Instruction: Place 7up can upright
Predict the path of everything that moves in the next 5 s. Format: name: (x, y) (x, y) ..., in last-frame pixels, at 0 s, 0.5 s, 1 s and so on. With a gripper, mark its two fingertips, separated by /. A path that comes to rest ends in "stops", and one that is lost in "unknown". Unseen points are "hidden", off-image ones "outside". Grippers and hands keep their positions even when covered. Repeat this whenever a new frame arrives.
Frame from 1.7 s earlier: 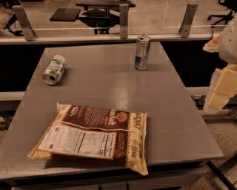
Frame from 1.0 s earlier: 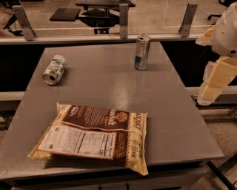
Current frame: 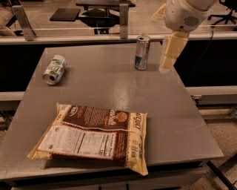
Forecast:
robot gripper with yellow fingers: (164, 71)/(153, 17) (143, 65)/(125, 11) (127, 61)/(99, 12) (115, 59)/(79, 17) (106, 60)/(65, 24) (96, 61)/(52, 31) (89, 62)/(41, 41) (84, 64)/(34, 51) (80, 67)/(29, 59) (73, 71)/(35, 66) (67, 75)/(41, 72)

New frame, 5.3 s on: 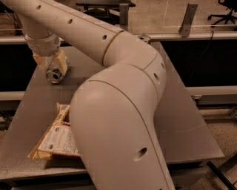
green and white 7up can: (57, 69) (61, 68) (65, 65) (67, 59) (64, 53) (61, 49) (59, 49) (57, 51) (55, 52) (54, 53) (54, 56)
robot gripper with yellow fingers: (64, 74)/(45, 71) (67, 72)/(47, 65) (70, 69)/(52, 58) (71, 64)/(56, 49) (66, 56)/(55, 41) (60, 50)/(54, 36) (56, 48)/(54, 35) (53, 49)/(54, 37) (49, 48)/(54, 38) (48, 50)/(54, 39) (48, 53)/(55, 42)

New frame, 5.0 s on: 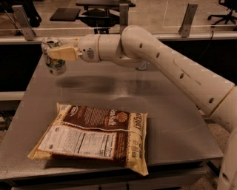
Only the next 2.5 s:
green and white 7up can: (54, 56) (53, 58) (51, 61) (51, 64) (50, 66) (49, 68)
robot gripper with yellow fingers: (48, 53)/(55, 42) (47, 56)/(55, 45) (46, 59)/(54, 48) (45, 63)/(55, 49) (46, 69)/(59, 48) (46, 76)/(64, 47)

